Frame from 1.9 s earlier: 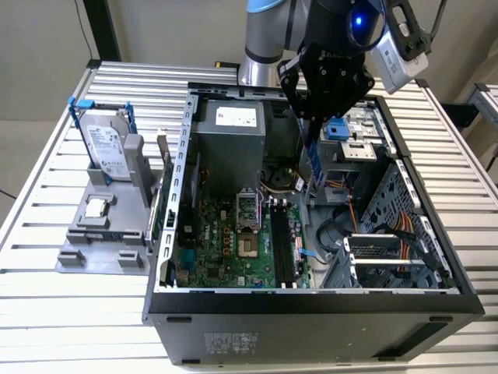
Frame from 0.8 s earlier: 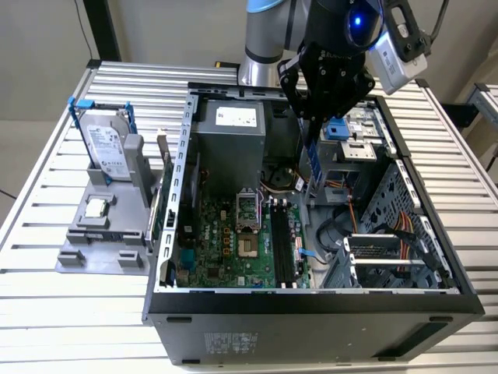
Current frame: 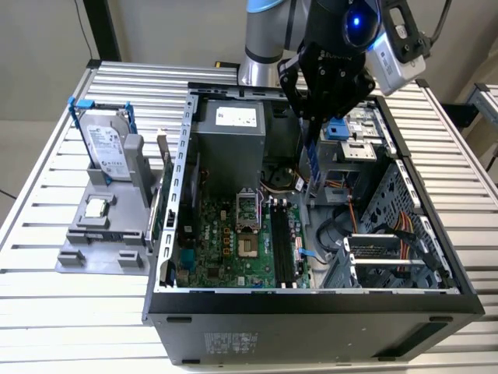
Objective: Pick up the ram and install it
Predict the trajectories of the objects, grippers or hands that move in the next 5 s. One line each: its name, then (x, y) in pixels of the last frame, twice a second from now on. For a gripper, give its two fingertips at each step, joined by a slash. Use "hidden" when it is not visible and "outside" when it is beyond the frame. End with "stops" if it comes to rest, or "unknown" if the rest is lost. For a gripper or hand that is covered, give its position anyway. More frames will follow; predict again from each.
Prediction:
RAM stick: (309, 143) (309, 143) (309, 143) (311, 147) (313, 149) (312, 150) (312, 151) (312, 152) (311, 153) stops
black robot gripper: (307, 140)/(311, 139) (307, 140)/(311, 139) (307, 140)/(311, 139) (310, 144)/(314, 143) (312, 146)/(316, 145) (312, 147)/(316, 146) (311, 148)/(315, 147) (311, 149)/(315, 148) (311, 150)/(314, 149) stops

